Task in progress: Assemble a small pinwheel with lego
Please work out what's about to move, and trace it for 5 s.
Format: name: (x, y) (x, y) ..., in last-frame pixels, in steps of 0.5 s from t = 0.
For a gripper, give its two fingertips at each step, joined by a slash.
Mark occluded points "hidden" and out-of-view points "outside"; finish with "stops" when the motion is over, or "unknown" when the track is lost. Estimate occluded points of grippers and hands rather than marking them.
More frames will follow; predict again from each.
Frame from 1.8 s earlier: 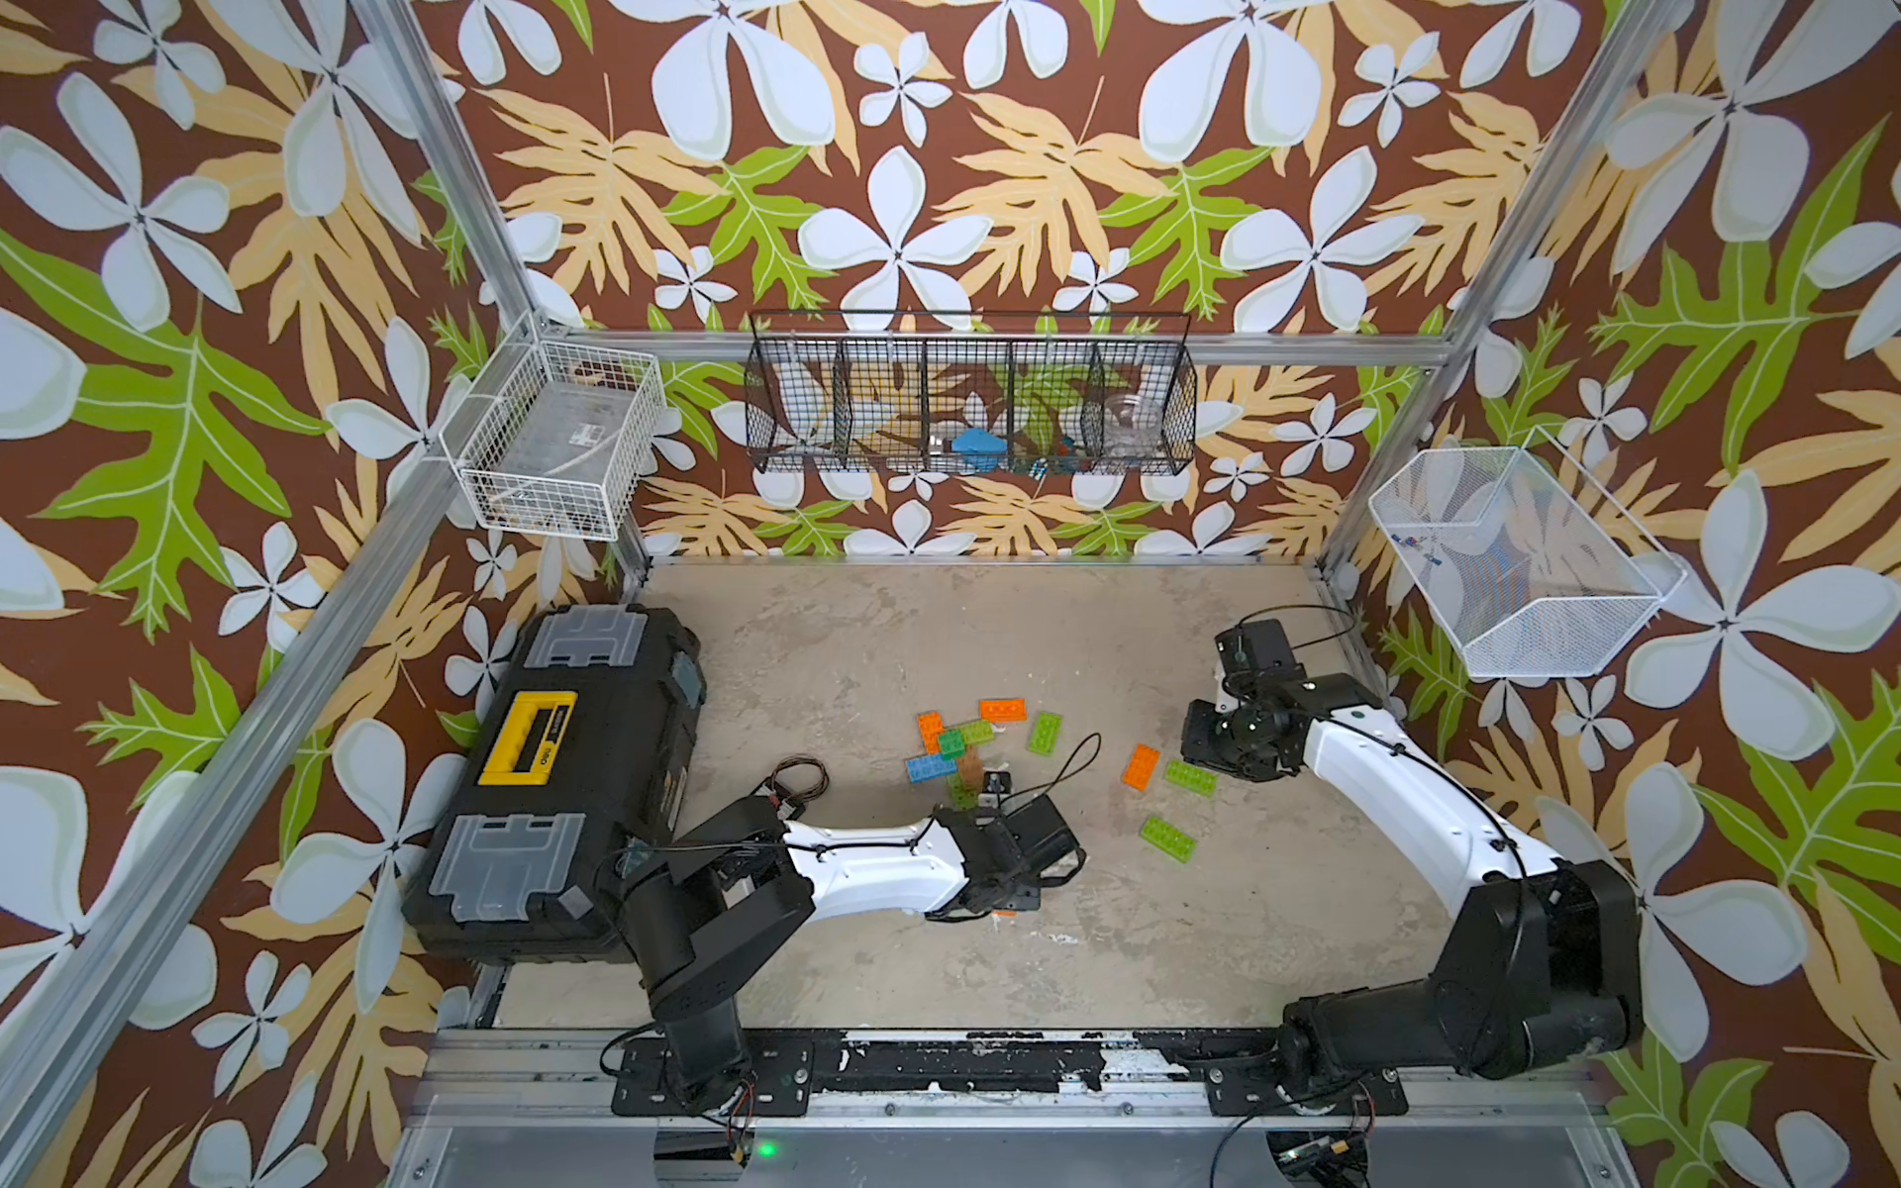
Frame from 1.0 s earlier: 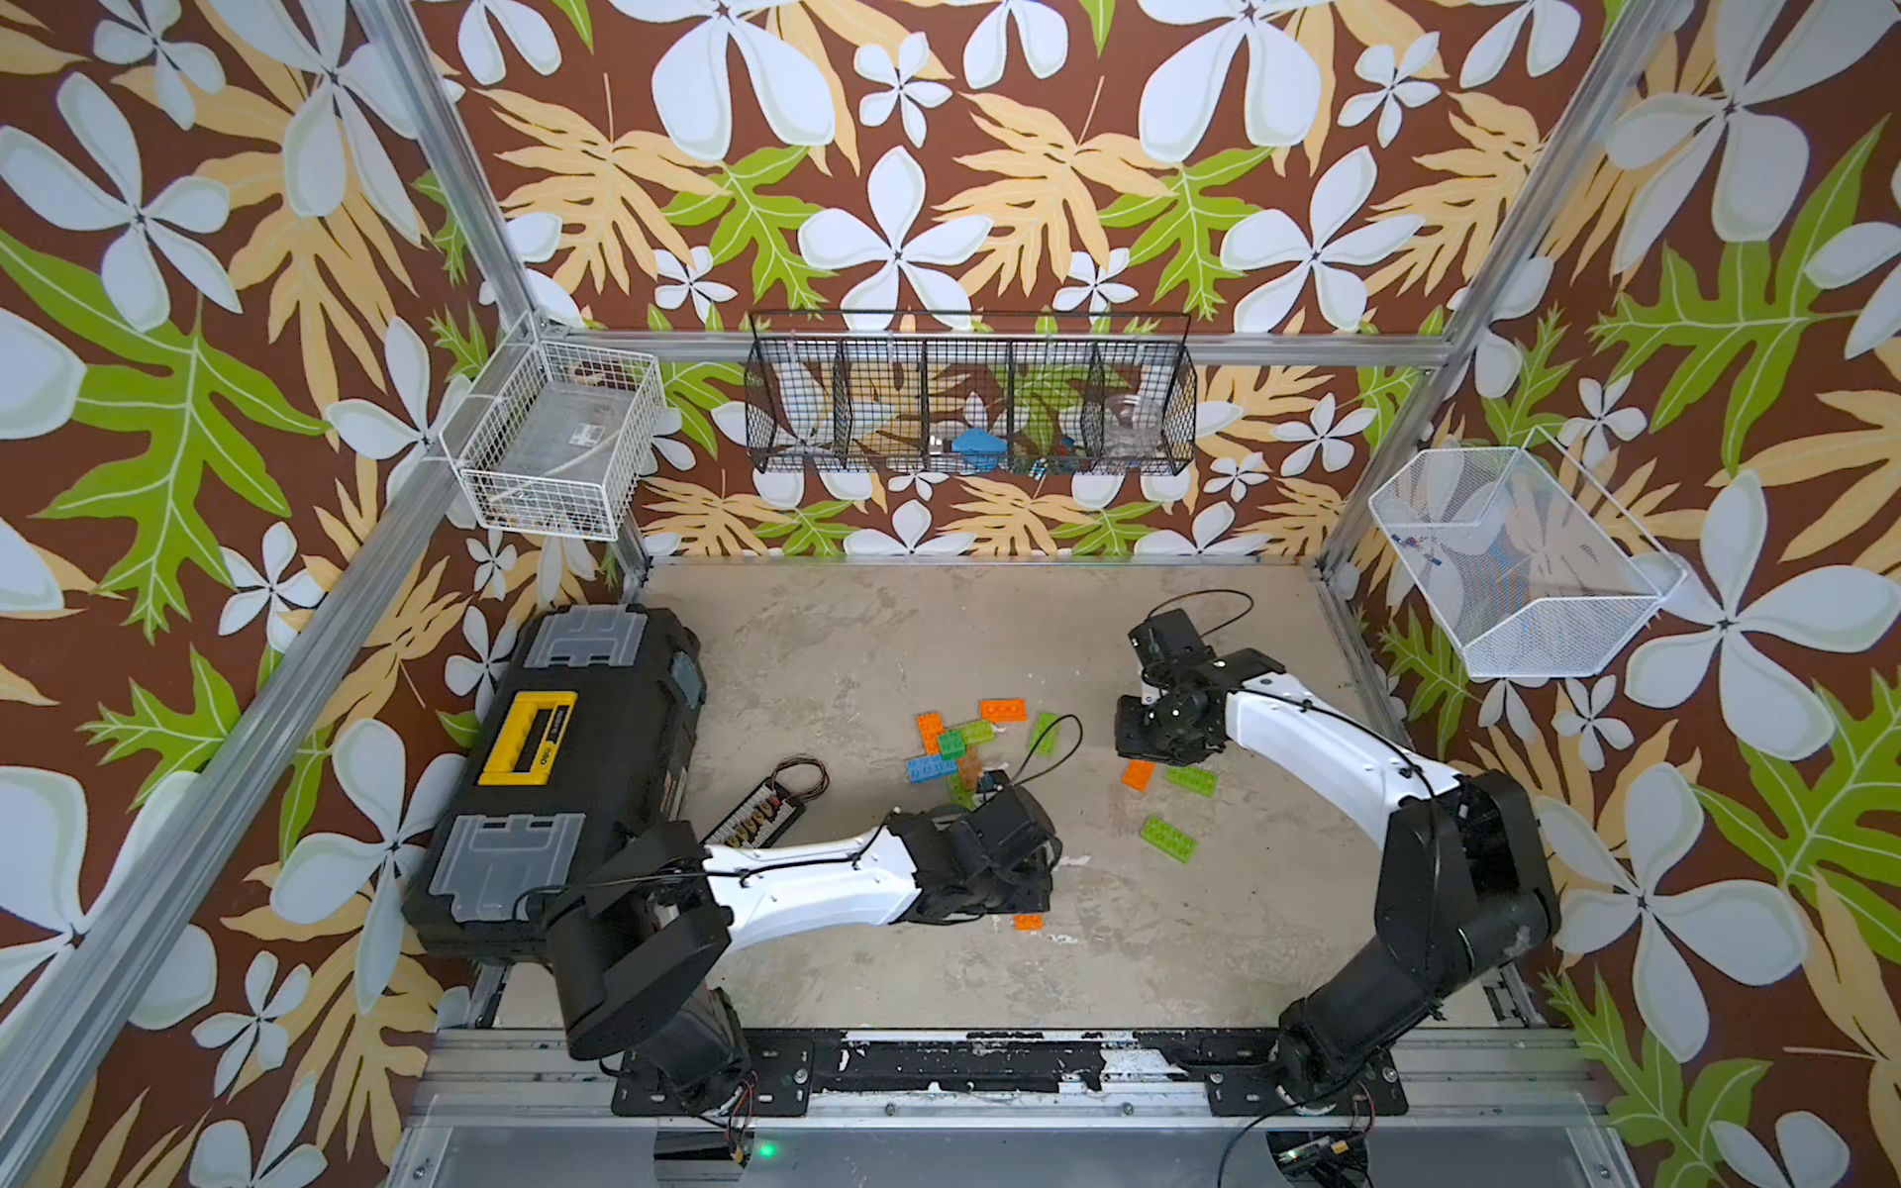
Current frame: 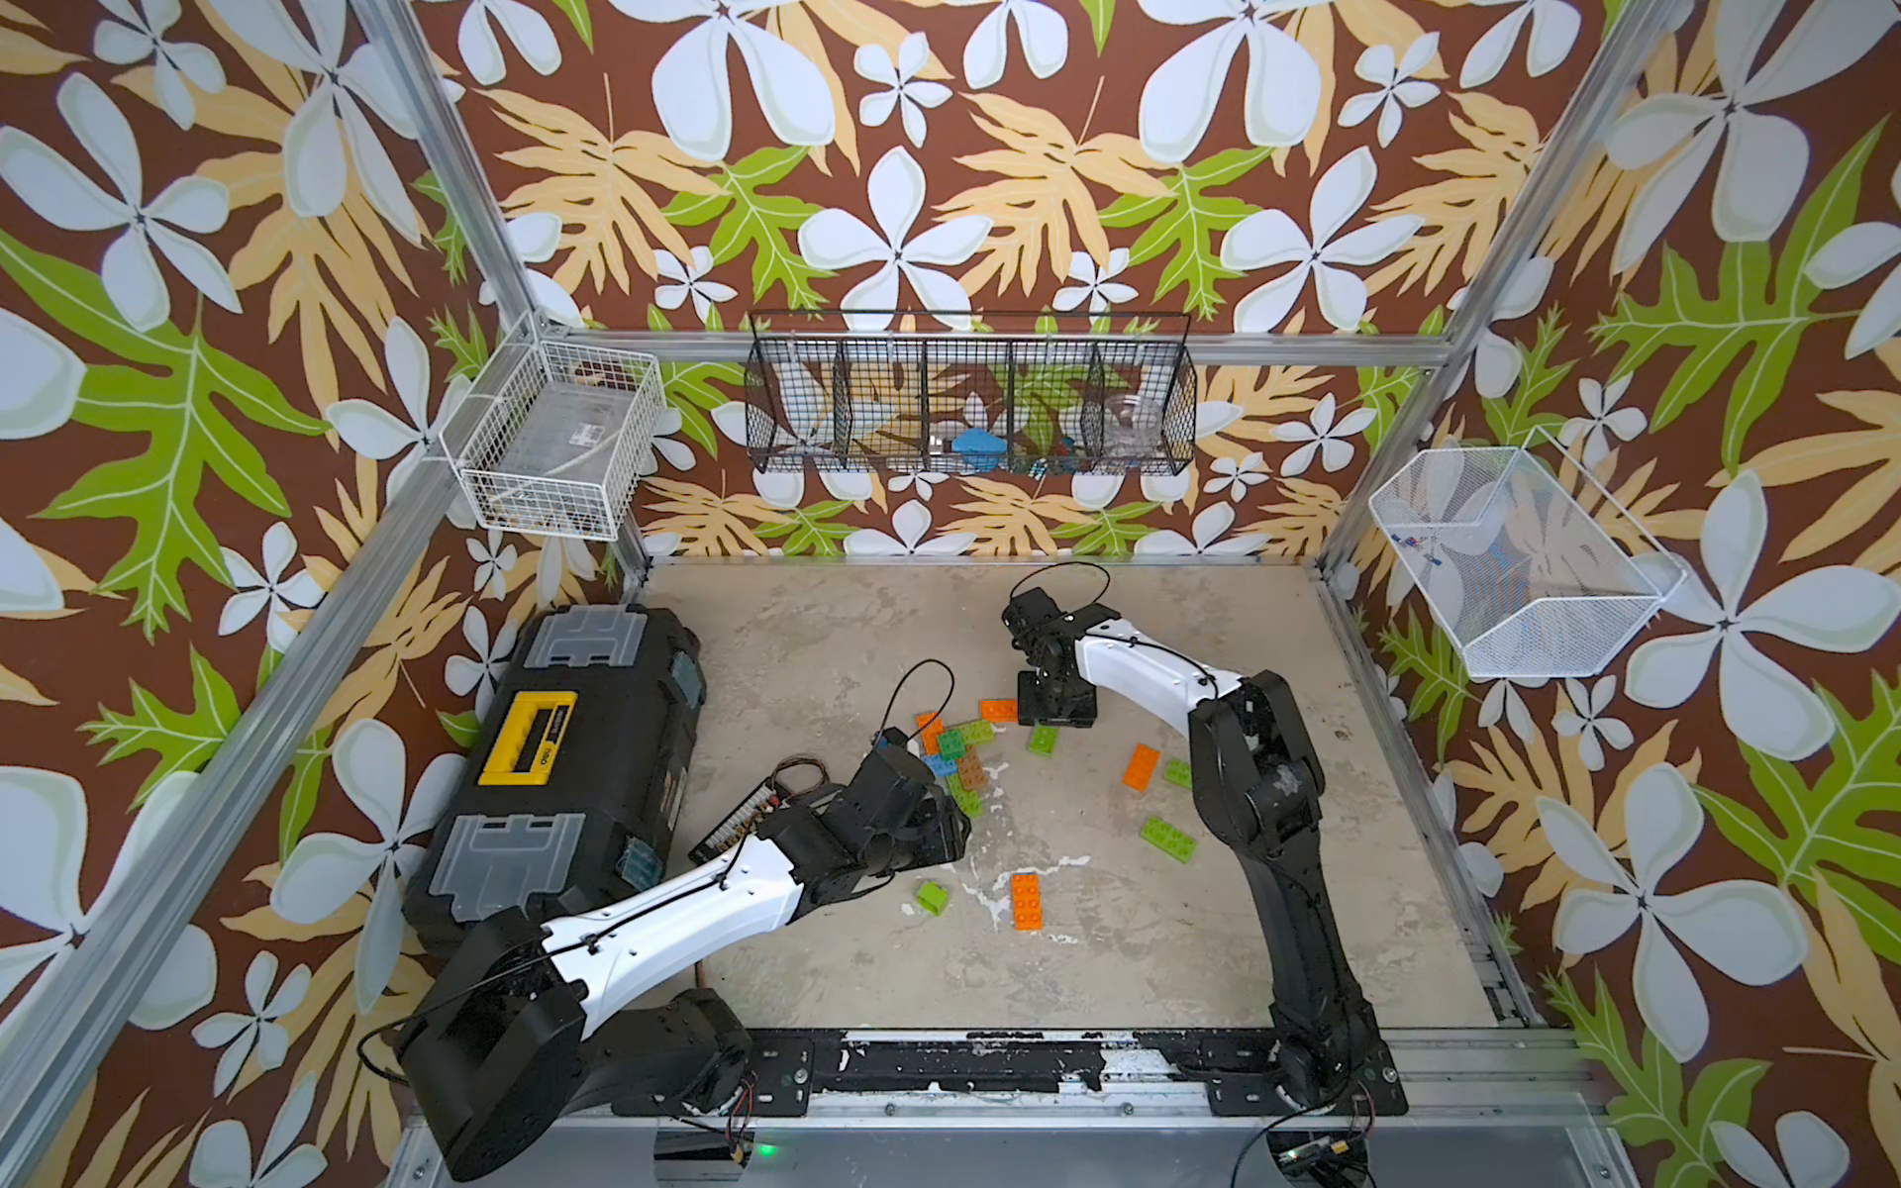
lime green lego brick: (1043, 731) (1065, 728) (1049, 680) (1046, 674) (1049, 683) (1049, 692) hidden hidden hidden hidden (1022, 843)
robot's left gripper: (925, 835)/(969, 825) (931, 821)/(985, 810) (1030, 721)/(1074, 722) (1067, 699)/(1082, 710) (1064, 698)/(1070, 703) (1057, 707)/(1067, 710) (1006, 808)/(1031, 805) (1001, 830)/(1026, 829) (1010, 854)/(1035, 854) stops
robot's right gripper: (1031, 719)/(1067, 720) (1049, 725)/(1071, 726) (1033, 659)/(1047, 659) (1039, 663)/(1043, 661) (1046, 672)/(1046, 670) (1067, 624)/(1098, 627) (1197, 647)/(1259, 667) (1202, 667)/(1265, 686) (1200, 673)/(1261, 690) stops

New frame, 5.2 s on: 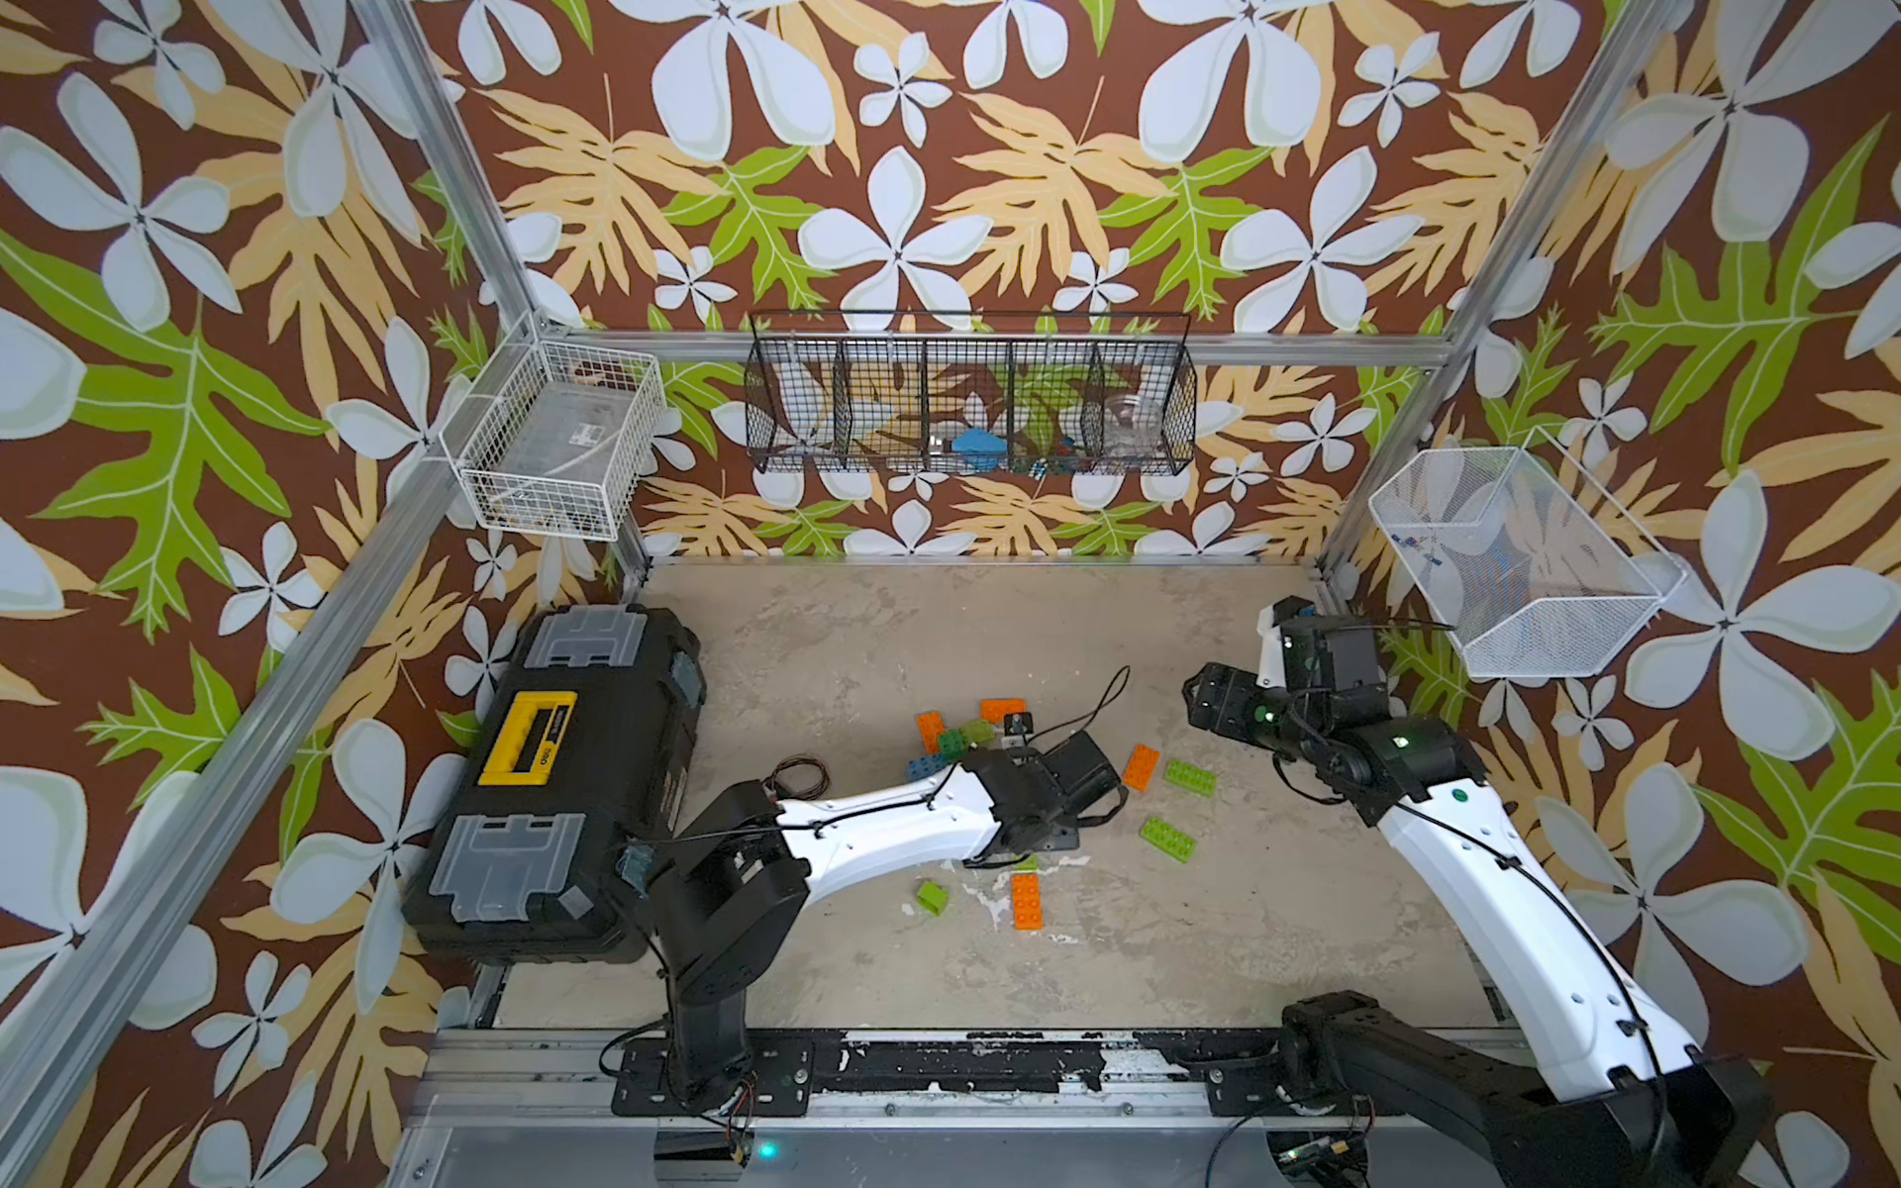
orange lego brick: (1001, 710) (1001, 710) (1001, 710) (1000, 709) (1000, 701) (1012, 690) (1036, 691) (1046, 683) (1045, 684) (1049, 691) (1084, 766)
robot's left gripper: (1009, 825)/(1059, 822) (909, 765)/(960, 750) (906, 767)/(956, 754) (901, 763)/(951, 750) (887, 762)/(937, 747) (886, 763)/(937, 747) (897, 753)/(954, 737) (1003, 709)/(1039, 706) (1045, 695)/(1052, 699) (1057, 694)/(1058, 696) (1081, 768)/(1102, 768)
robot's right gripper: (1186, 687)/(1246, 704) (1050, 699)/(1097, 697) (1007, 691)/(1051, 679) (1014, 746)/(1063, 724) (995, 718)/(1042, 697) (983, 688)/(1012, 675) (1038, 675)/(1057, 671) (1036, 667)/(1045, 667) (1036, 671)/(1035, 672) (1037, 668)/(1034, 667) (1177, 626)/(1227, 653)

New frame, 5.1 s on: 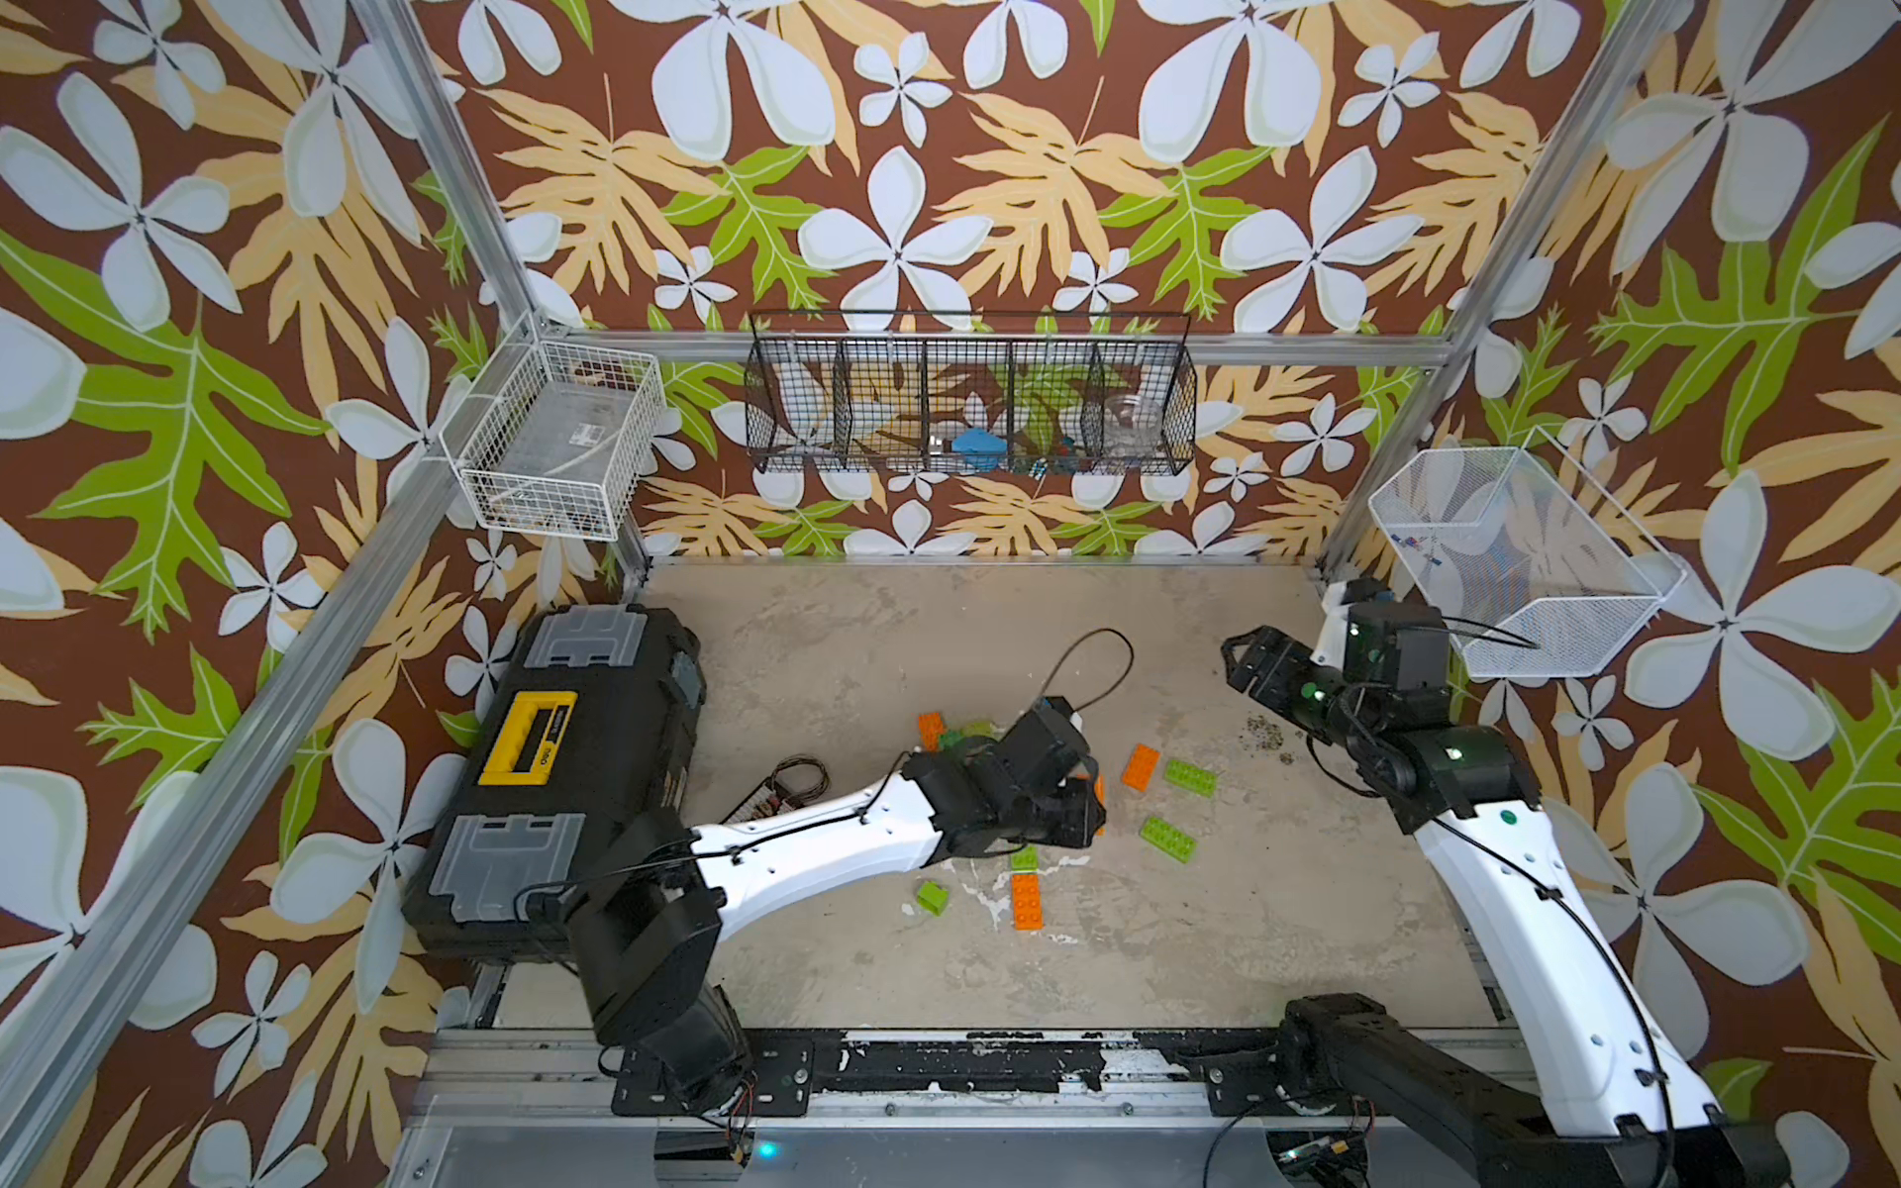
orange lego brick: (1096, 790) hidden (1072, 882) (1072, 882) (1072, 882) (1072, 882) (1075, 885) (1077, 885) (1073, 882) (1055, 876) (1043, 877)
robot's left gripper: (1077, 812)/(1101, 814) (1064, 874)/(1089, 878) (1063, 875)/(1105, 883) (899, 764)/(943, 745) (878, 772)/(917, 750) (886, 772)/(925, 750) (888, 771)/(927, 749) (888, 773)/(927, 752) (886, 776)/(925, 755) (883, 798)/(923, 778) (886, 801)/(926, 783)
robot's right gripper: (1224, 644)/(1278, 675) (1269, 676)/(1327, 708) (1268, 685)/(1328, 716) (1099, 818)/(1138, 819) (1055, 879)/(1078, 878) (1056, 884)/(1073, 882) (1060, 887)/(1074, 886) (1062, 890)/(1075, 888) (1073, 887)/(1079, 886) (1037, 878)/(1044, 876) (1030, 876)/(1037, 876)

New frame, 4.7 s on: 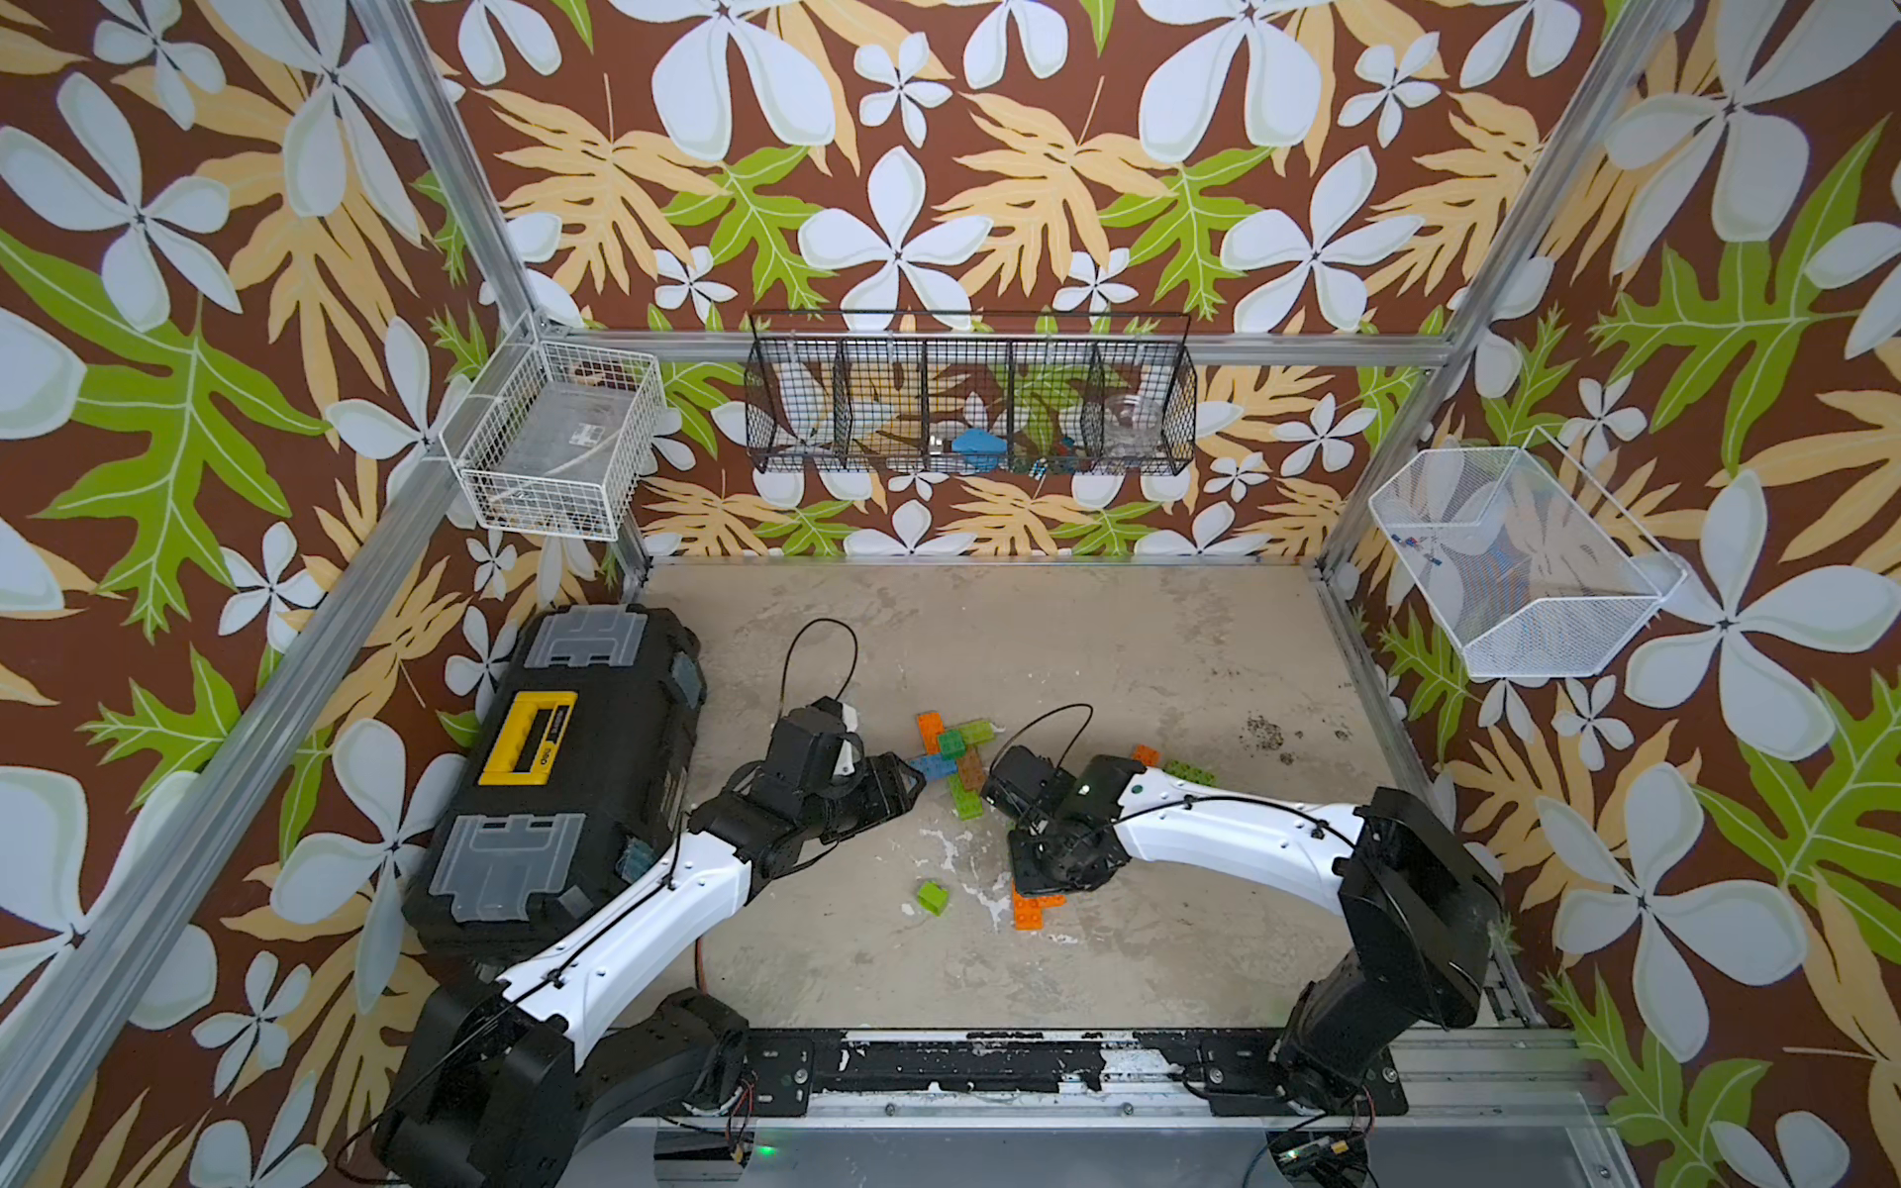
orange lego brick: (1025, 900) (1025, 900) (1028, 900) (1031, 900) (1063, 900) stops
robot's left gripper: (883, 799)/(924, 780) (886, 802)/(927, 784) (886, 802)/(927, 784) (886, 803)/(927, 785) (900, 829)/(939, 815) (945, 847)/(980, 839) stops
robot's right gripper: (1036, 880)/(1043, 880) (1029, 874)/(1037, 874) (1031, 871)/(1038, 870) (1032, 872)/(1038, 871) (1064, 871)/(1069, 870) stops

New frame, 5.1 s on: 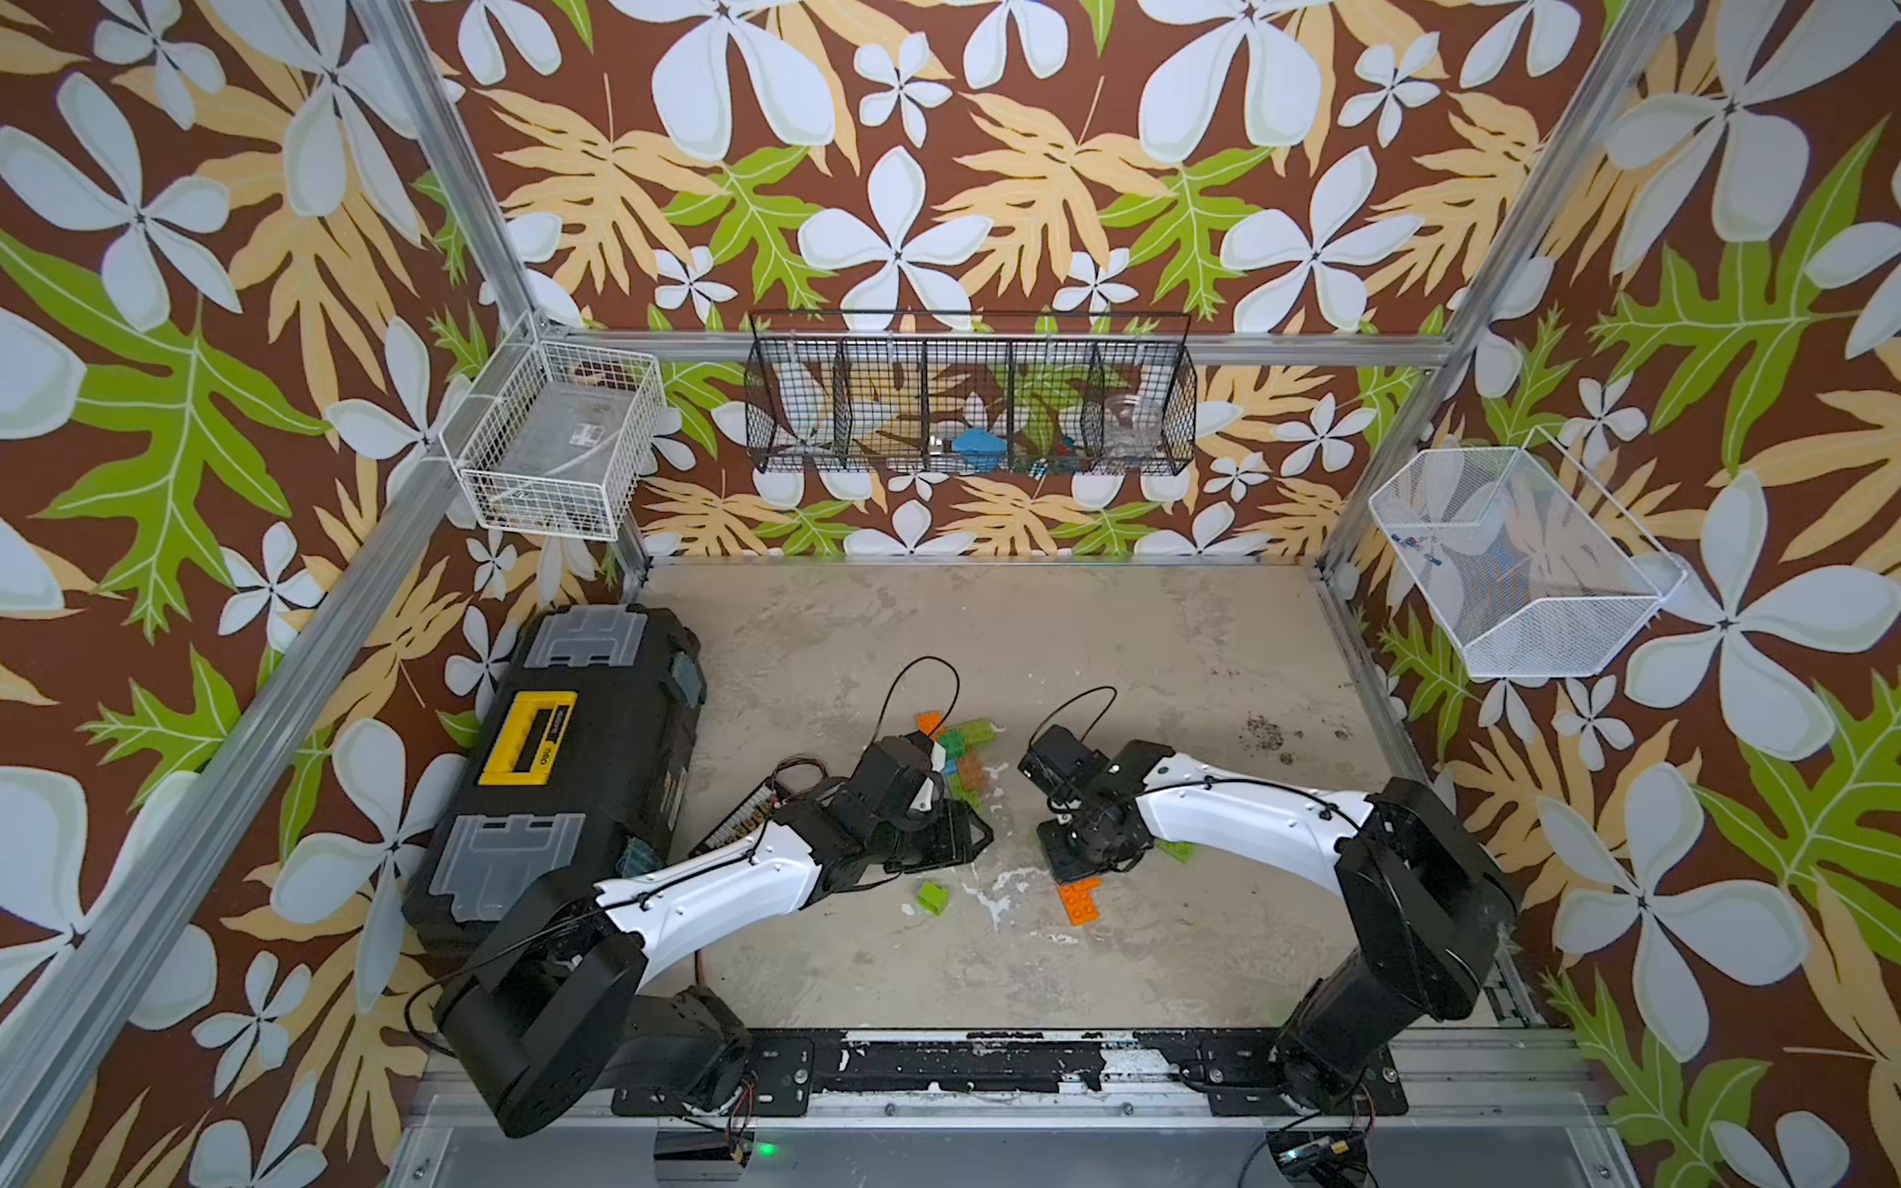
robot's left gripper: (958, 844)/(993, 837) (958, 830)/(993, 824) (933, 820)/(967, 813) (931, 819)/(967, 811) (930, 818)/(968, 809) (1005, 820)/(1046, 822) (1041, 802)/(1084, 809) (1039, 804)/(1082, 811) (1039, 805)/(1082, 812) (1037, 807)/(1079, 814) (1024, 802)/(1067, 808)
robot's right gripper: (1070, 869)/(1075, 867) (1069, 875)/(1073, 873) (1065, 869)/(1069, 868) (1041, 855)/(1050, 853) (1029, 843)/(1047, 839) (1142, 805)/(1165, 809) (1140, 806)/(1159, 813) (1139, 817)/(1154, 824) (1139, 827)/(1154, 833) stops

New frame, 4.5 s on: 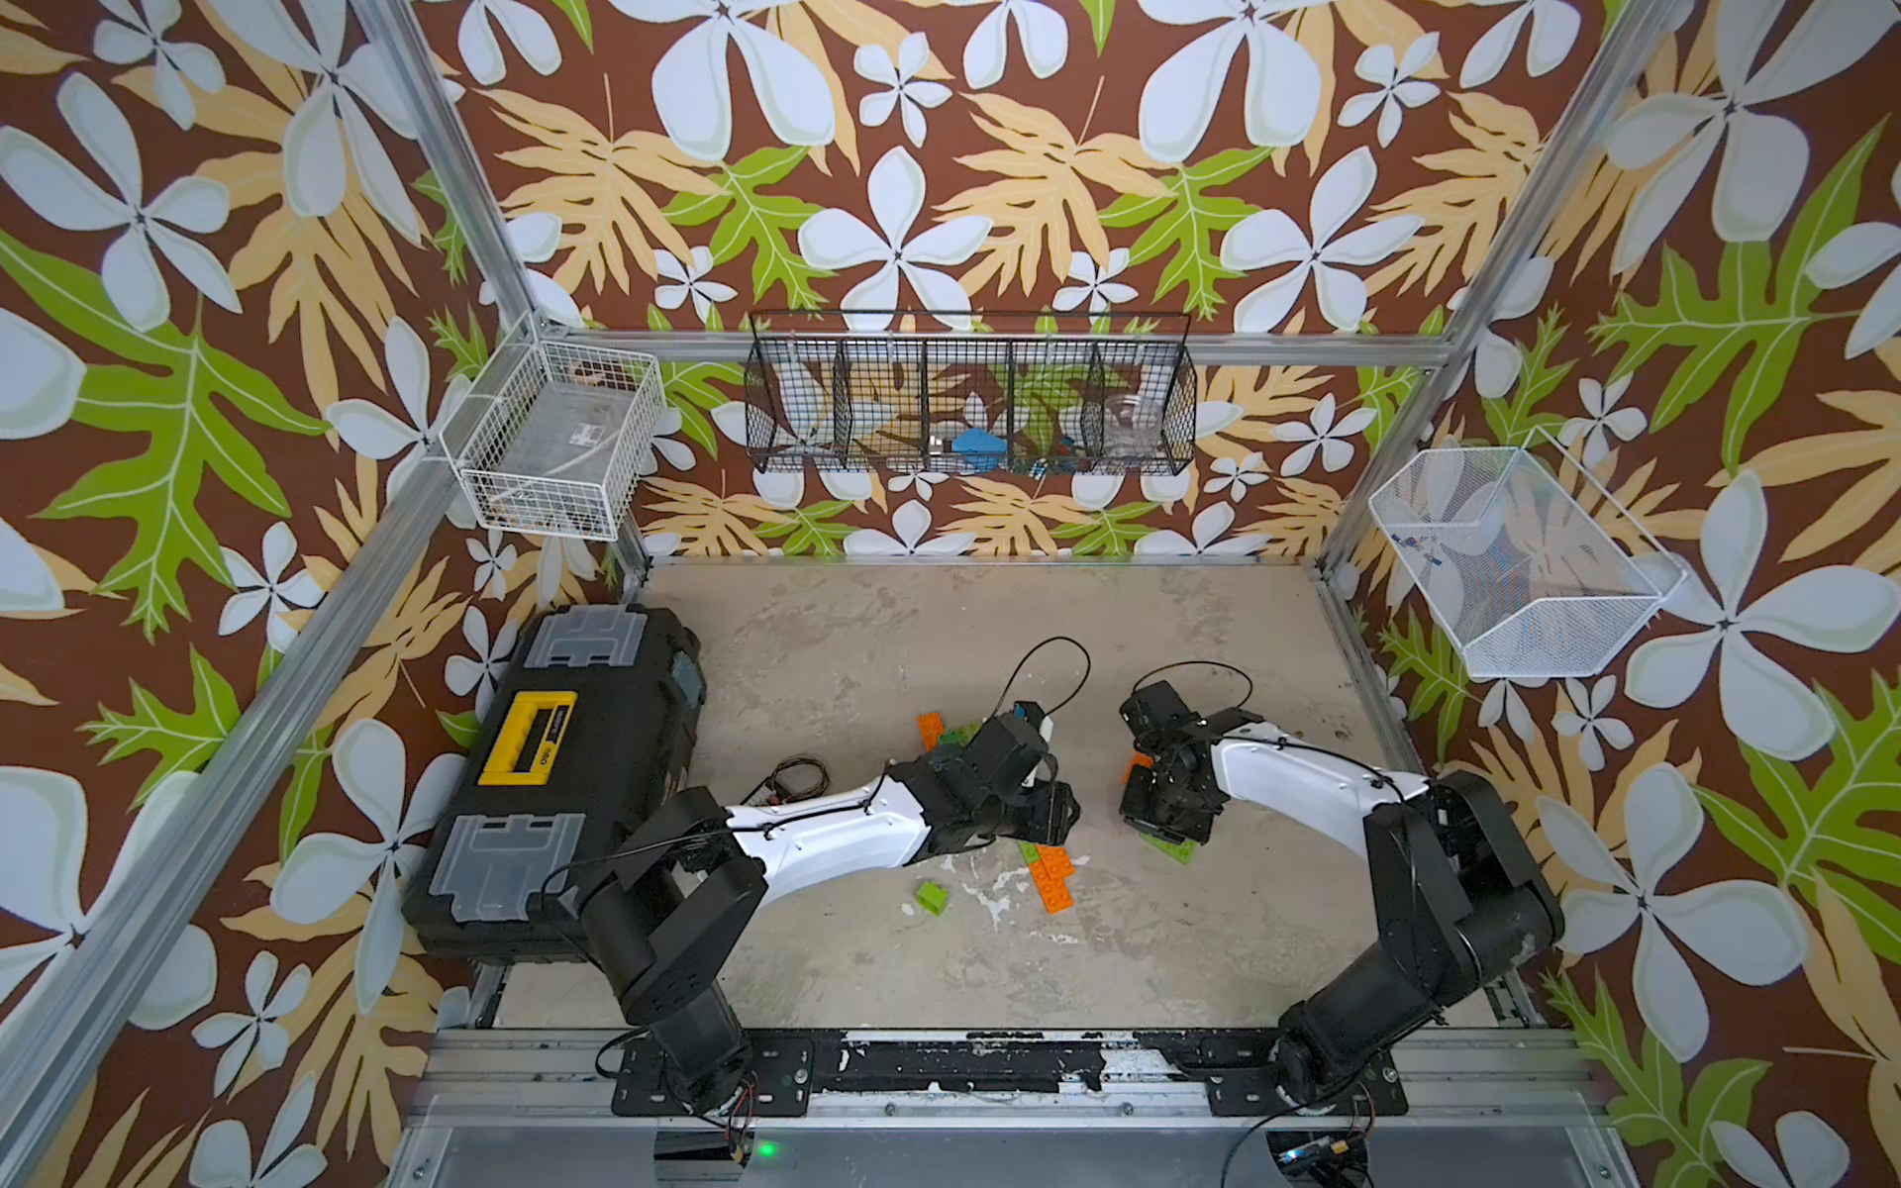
lime green lego brick: (1167, 838) (1165, 836) (1162, 835) hidden hidden hidden hidden hidden (1051, 820) stops
robot's left gripper: (1037, 807)/(1079, 814) (1024, 802)/(1067, 808) (985, 803)/(1028, 804) (965, 817)/(1005, 811) (915, 825)/(947, 808) (913, 827)/(945, 809) (913, 827)/(945, 810) (916, 823)/(948, 806) (924, 816)/(960, 803) (1013, 792)/(1059, 794) (1050, 784)/(1095, 792)
robot's right gripper: (1144, 832)/(1155, 836) (1147, 834)/(1153, 836) (1150, 837)/(1155, 838) (1111, 816)/(1117, 816) (1038, 804)/(1043, 802) (1030, 822)/(1034, 820) (1030, 828)/(1034, 826) (1035, 832)/(1039, 829) (1033, 819)/(1043, 814) (1142, 770)/(1154, 771) (1142, 772)/(1153, 775)

